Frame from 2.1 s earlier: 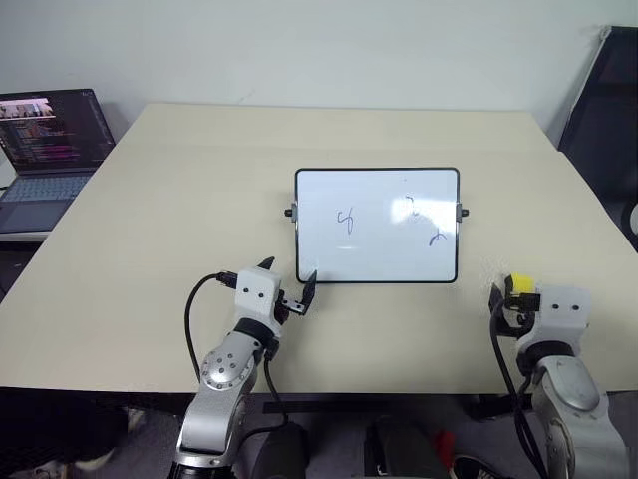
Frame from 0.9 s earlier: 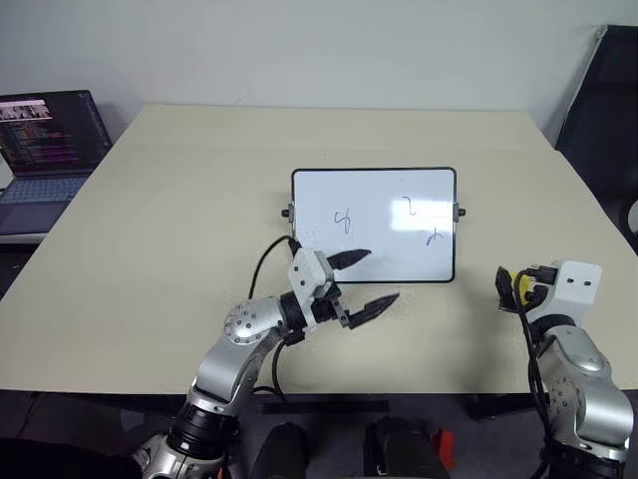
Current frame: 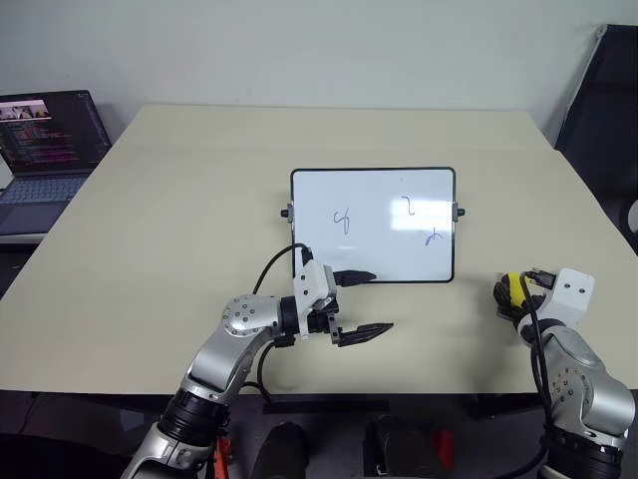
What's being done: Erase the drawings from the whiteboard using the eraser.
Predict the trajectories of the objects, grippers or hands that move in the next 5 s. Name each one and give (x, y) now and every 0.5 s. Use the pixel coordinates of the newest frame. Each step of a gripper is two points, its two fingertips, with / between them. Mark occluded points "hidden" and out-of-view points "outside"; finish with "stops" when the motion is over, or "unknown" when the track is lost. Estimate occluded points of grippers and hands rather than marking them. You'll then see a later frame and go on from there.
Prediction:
yellow and black eraser: (517, 291) (517, 289) (505, 263) (473, 218) (449, 217) (437, 239) (437, 268) (445, 234) (443, 242) (443, 259) (433, 236)
left gripper: (377, 276)/(394, 324) (376, 275)/(393, 322) (365, 259)/(386, 302) (355, 237)/(379, 275) (354, 236)/(378, 275) (349, 235)/(373, 273) (348, 234)/(372, 271) (349, 234)/(373, 271) (349, 237)/(373, 275) (349, 236)/(374, 274) (346, 225)/(373, 261)
right gripper: (497, 282)/(531, 281) (502, 276)/(526, 277) (489, 250)/(515, 254) (457, 206)/(483, 213) (433, 205)/(459, 210) (421, 228)/(446, 231) (420, 260)/(446, 260) (426, 222)/(454, 227) (426, 231)/(453, 234) (426, 248)/(453, 252) (416, 227)/(443, 230)

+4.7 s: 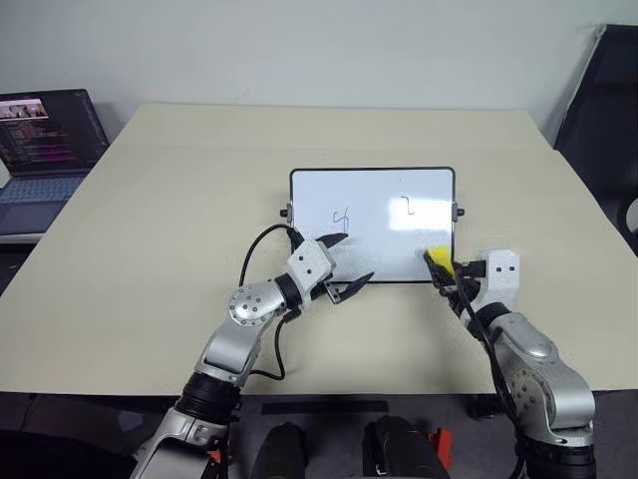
yellow and black eraser: (441, 264) (429, 218) (414, 203) (403, 225) (412, 222) (398, 240) (390, 243) (387, 235) (384, 227) (388, 211) (371, 211)
left gripper: (349, 235)/(375, 272) (343, 219)/(371, 254) (336, 210)/(365, 242) (331, 211)/(359, 243) (332, 213)/(361, 245) (330, 215)/(360, 247) (329, 216)/(359, 249) (328, 217)/(358, 249) (327, 217)/(357, 249) (306, 237)/(341, 264) (290, 249)/(328, 272)
right gripper: (424, 253)/(451, 257) (411, 209)/(438, 212) (396, 197)/(422, 197) (385, 220)/(411, 218) (393, 216)/(420, 216) (379, 236)/(404, 233) (371, 239)/(396, 235) (368, 232)/(393, 228) (365, 224)/(390, 220) (368, 205)/(396, 204) (352, 207)/(379, 203)

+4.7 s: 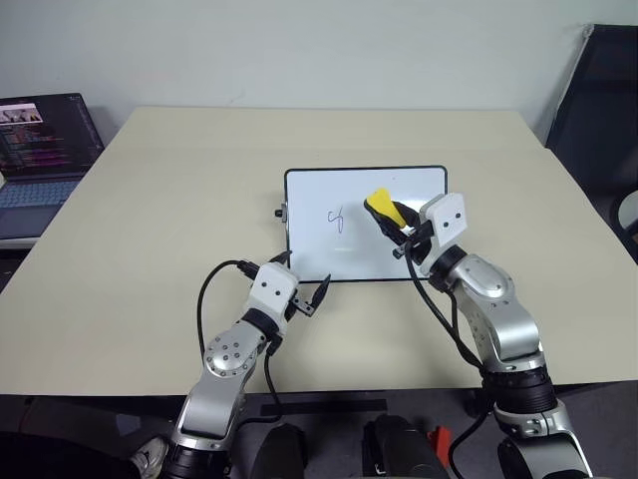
yellow and black eraser: (385, 209) (362, 213) (339, 217) (331, 230) (354, 206) (332, 231) (370, 210) (348, 236) (360, 224) (351, 215) (351, 232)
right gripper: (364, 202)/(393, 201) (345, 210)/(369, 205) (326, 219)/(346, 209) (318, 233)/(338, 221) (339, 206)/(361, 199) (318, 234)/(339, 222) (352, 207)/(377, 202) (333, 238)/(355, 229) (344, 225)/(367, 215) (334, 215)/(358, 207) (335, 234)/(358, 224)

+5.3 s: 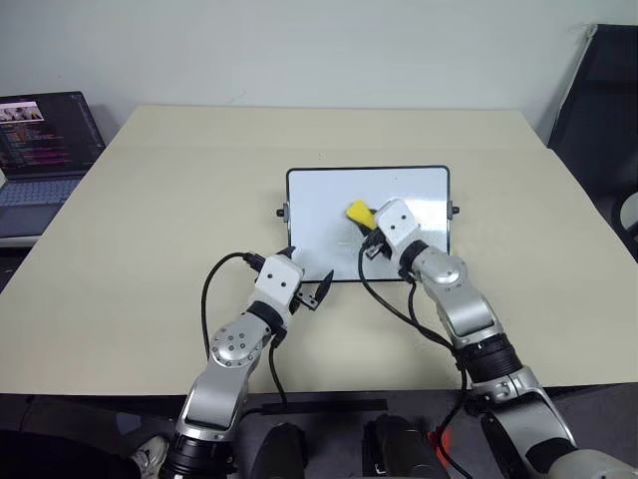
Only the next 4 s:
yellow and black eraser: (364, 217) (352, 224) (402, 224) (471, 241) (521, 270) (504, 282) (496, 287) stops
left gripper: (296, 246)/(334, 269) (296, 244)/(334, 267) (327, 238)/(361, 269) (363, 249)/(386, 290) (390, 274)/(396, 322) (391, 274)/(394, 322) (392, 272)/(395, 320) (377, 259)/(389, 303) (330, 237)/(361, 268)
right gripper: (349, 218)/(371, 209) (336, 225)/(359, 215) (383, 221)/(409, 215) (450, 233)/(479, 232) (501, 260)/(529, 261) (486, 271)/(512, 271) (481, 276)/(512, 272) (486, 274)/(529, 268) (504, 273)/(551, 275)

